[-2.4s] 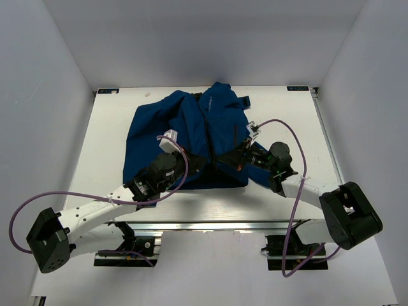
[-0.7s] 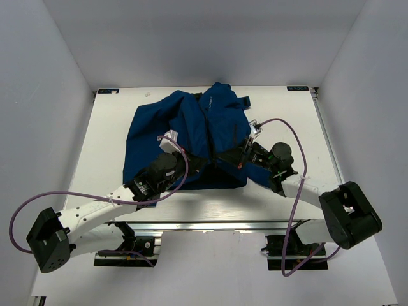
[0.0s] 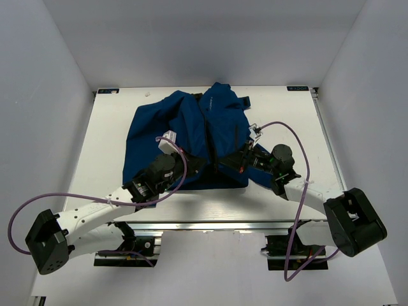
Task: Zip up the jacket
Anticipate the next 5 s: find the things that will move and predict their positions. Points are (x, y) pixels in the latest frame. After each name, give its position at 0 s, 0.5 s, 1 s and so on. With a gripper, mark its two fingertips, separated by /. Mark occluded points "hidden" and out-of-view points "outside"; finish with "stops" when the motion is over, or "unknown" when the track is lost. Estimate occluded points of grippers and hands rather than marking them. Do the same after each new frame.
robot's right gripper: (218, 159)/(218, 159) (217, 158)/(217, 158) (216, 157)/(216, 157) (217, 157)/(217, 157) (216, 157)/(216, 157) (216, 157)/(216, 157) (216, 159)/(216, 159) (215, 155)/(215, 155) (215, 155)/(215, 155) (216, 153)/(216, 153) (215, 151)/(215, 151)

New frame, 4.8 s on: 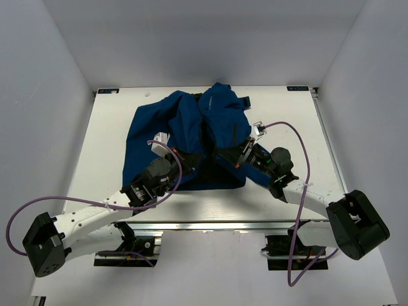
robot's right gripper: (216, 150)/(216, 150) (214, 151)/(214, 151) (213, 151)/(213, 151) (213, 149)/(213, 149) (212, 149)/(212, 149) (210, 152)/(210, 152) stops

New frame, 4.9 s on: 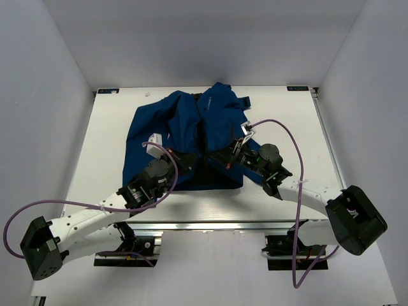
robot's left gripper: (196, 153)/(196, 153) (196, 153)/(196, 153) (197, 154)/(197, 154) (200, 154)/(200, 154) (200, 158)/(200, 158) (203, 161)/(203, 161) (202, 162)/(205, 162) (204, 161)/(207, 161) (208, 162)/(208, 162) stops

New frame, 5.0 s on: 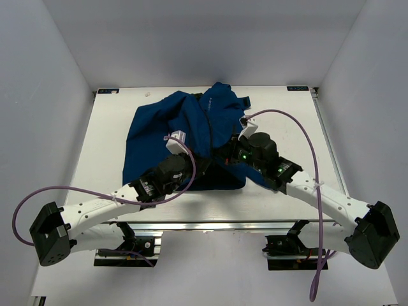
robot's left gripper: (210, 161)/(210, 161) (213, 163)/(213, 163) (213, 166)/(213, 166) (217, 170)/(217, 170) (218, 170)/(218, 170) (214, 170)/(214, 170) (213, 173)/(213, 173) stops
robot's right gripper: (215, 150)/(215, 150) (218, 149)/(218, 149) (219, 151)/(219, 151) (221, 153)/(221, 153) (221, 152)/(221, 152) (220, 156)/(220, 156) (224, 153)/(229, 151) (216, 180)/(222, 174) (210, 193)/(218, 188) (209, 188)/(217, 185) (209, 184)/(215, 182)

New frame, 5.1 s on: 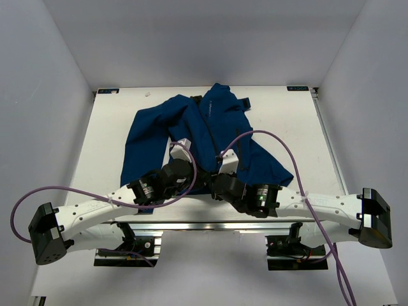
robot's left gripper: (212, 175)/(212, 175) (213, 175)/(213, 175) (212, 178)/(212, 178) (210, 181)/(210, 181) (197, 179)/(215, 185) (194, 159)/(213, 174) (195, 160)/(207, 174) (204, 165)/(205, 165) (205, 163)/(205, 163) (205, 168)/(205, 168) (206, 178)/(206, 178)
robot's right gripper: (210, 184)/(215, 182) (214, 182)/(214, 182) (217, 183)/(217, 183) (218, 183)/(218, 183) (214, 177)/(214, 177) (217, 172)/(217, 172) (214, 167)/(214, 167) (212, 167)/(212, 167) (212, 160)/(212, 160) (216, 145)/(216, 145) (221, 110)/(221, 110)

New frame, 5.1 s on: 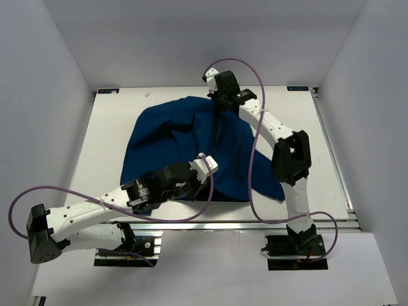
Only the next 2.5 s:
robot's left gripper: (207, 183)/(207, 183) (208, 192)/(208, 192) (203, 200)/(203, 200) (192, 211)/(201, 218) (174, 175)/(197, 177) (124, 148)/(144, 136)
robot's right gripper: (222, 103)/(222, 103) (226, 78)/(226, 78) (238, 63)/(238, 63) (228, 75)/(241, 69) (251, 88)/(270, 86) (272, 134)/(292, 137)

